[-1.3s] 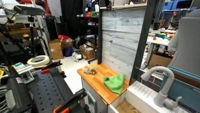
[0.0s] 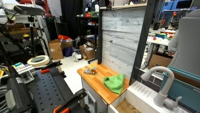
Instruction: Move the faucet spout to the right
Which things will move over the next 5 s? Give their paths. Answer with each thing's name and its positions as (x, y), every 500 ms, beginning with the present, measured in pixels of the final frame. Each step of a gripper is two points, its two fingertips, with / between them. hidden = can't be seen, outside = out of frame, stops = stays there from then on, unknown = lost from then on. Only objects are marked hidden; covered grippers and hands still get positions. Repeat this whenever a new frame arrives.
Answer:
gray curved faucet spout: (161, 78) (161, 78) (161, 78) (161, 78) (161, 78) (161, 78) (160, 79) (160, 80) (161, 83) (161, 85) (161, 86)
black robot gripper: outside outside (89, 23)/(88, 30) (124, 45)/(128, 56) (137, 54)/(140, 65) (148, 63)/(150, 72) (156, 69)/(157, 76) (156, 71)/(157, 77) (158, 75)/(160, 81) (162, 78)/(165, 84) (163, 80)/(167, 85)

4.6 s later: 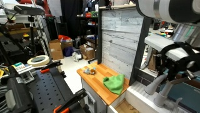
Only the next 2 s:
black robot gripper: (162, 79)/(166, 84) (164, 80)/(167, 85) (163, 80)/(170, 89) (155, 78)/(172, 93) (137, 73)/(161, 84)

